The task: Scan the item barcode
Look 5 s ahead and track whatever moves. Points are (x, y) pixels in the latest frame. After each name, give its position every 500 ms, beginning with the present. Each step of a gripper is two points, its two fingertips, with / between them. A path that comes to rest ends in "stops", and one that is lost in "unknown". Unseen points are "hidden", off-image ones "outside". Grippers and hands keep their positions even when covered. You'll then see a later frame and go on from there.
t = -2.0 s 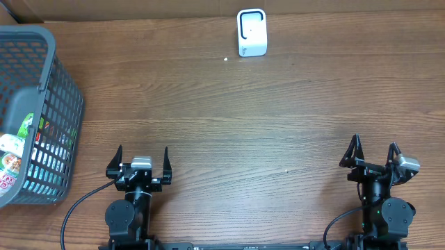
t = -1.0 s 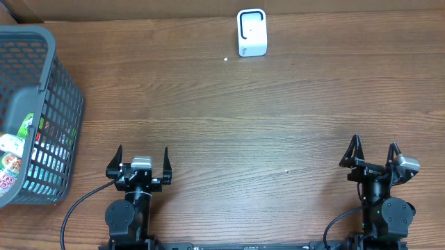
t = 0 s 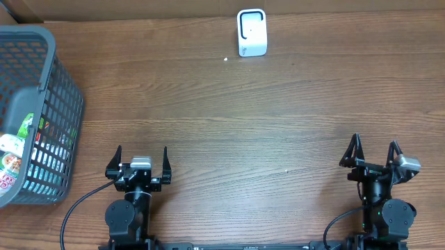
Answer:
robot's left gripper: (121, 148)/(160, 148) (129, 148)/(167, 151) (120, 147)/(161, 148) (113, 128)/(157, 129) (141, 105)/(173, 107) (79, 98)/(118, 82) (12, 124)/(43, 89) outside/(11, 111) outside/(7, 97) outside/(6, 84) (29, 130)/(44, 109)
robot's right gripper: (355, 135)/(391, 142) (344, 136)/(380, 137) (345, 109)/(385, 102) (339, 71)/(374, 66) (332, 69)/(364, 64) (330, 74)/(362, 69) (327, 87)/(358, 83) (323, 100)/(352, 98) stops

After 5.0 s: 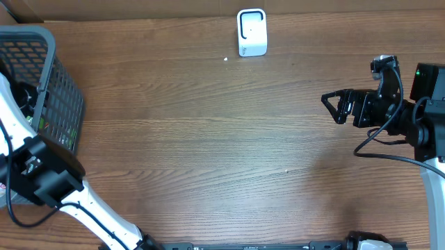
green snack bag: (43, 132) (43, 132) (43, 132) (43, 132) (43, 131) (41, 126) (37, 121) (34, 116) (28, 65) (94, 67) (208, 111)
robot's left gripper: (29, 130)/(44, 109) (45, 135)/(58, 114) (52, 135)/(56, 128) (45, 122)/(45, 122) (25, 122)/(39, 100) (52, 144)/(66, 122) (55, 137)/(56, 135) (43, 121)/(43, 121) (5, 71)/(5, 71) (132, 52)/(132, 52) (209, 110)/(210, 110)

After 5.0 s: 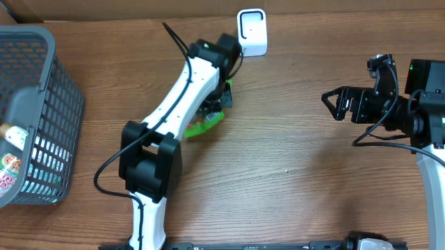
green snack bag: (208, 111) (214, 121) stops
white tube with gold cap: (32, 144) (32, 144) (32, 144) (32, 144) (32, 144) (35, 144) (35, 144) (11, 142) (110, 124) (209, 106) (249, 104)
robot's left gripper: (209, 110)/(210, 110) (193, 90)/(219, 85) (22, 81)/(50, 52) outside/(2, 118) (22, 165)/(39, 141) (36, 162)/(54, 140) (40, 153)/(41, 152) (8, 130)/(8, 130) (51, 62)/(51, 62) (218, 86)/(218, 86) (250, 115)/(250, 115)

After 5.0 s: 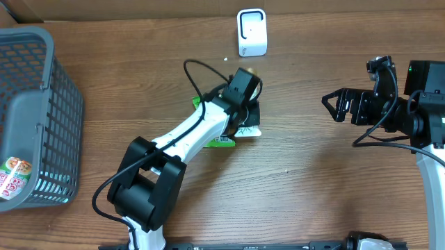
white tube with gold cap: (249, 104) (254, 114) (248, 114) stops
robot's left gripper: (250, 115)/(250, 115) (247, 122)/(265, 119) (168, 58)/(191, 49) outside/(8, 84) outside outside outside outside outside/(20, 163) outside/(12, 158) (5, 171)/(20, 154)

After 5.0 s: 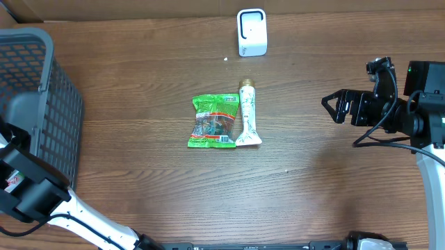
instant noodle cup: (14, 176) (14, 176) (12, 176) (12, 175) (12, 175) (12, 175) (12, 175) hidden hidden hidden (39, 153)
gray plastic basket: (30, 119) (30, 119) (30, 119) (30, 119) (30, 119) (30, 119) (30, 119) (30, 119) (30, 119) (34, 117) (38, 115)
robot's left gripper: (5, 171)/(20, 154) (24, 171)/(40, 151) outside outside outside/(16, 121) outside/(9, 155) outside/(30, 164) outside/(32, 164) outside/(25, 174) (1, 175)/(25, 164) (29, 159)/(42, 142)

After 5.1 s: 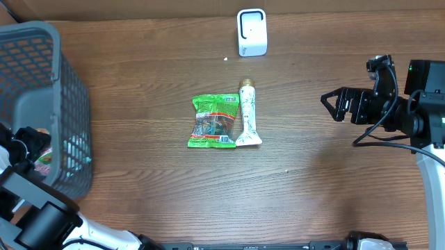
instant noodle cup: (39, 153) (22, 111) (58, 80) (177, 64) (273, 100) (275, 107) (278, 114) (279, 117) (280, 117) (282, 118) (277, 117)
robot's left gripper: (34, 157)/(46, 140) (8, 125)/(20, 107) (14, 55)/(34, 41) (172, 59)/(192, 56) (267, 93)/(284, 91) (267, 108)/(297, 101) (235, 59)/(266, 51) (38, 53)/(80, 28) (2, 132)/(32, 98) (44, 153)/(69, 126) (64, 165)/(84, 145)

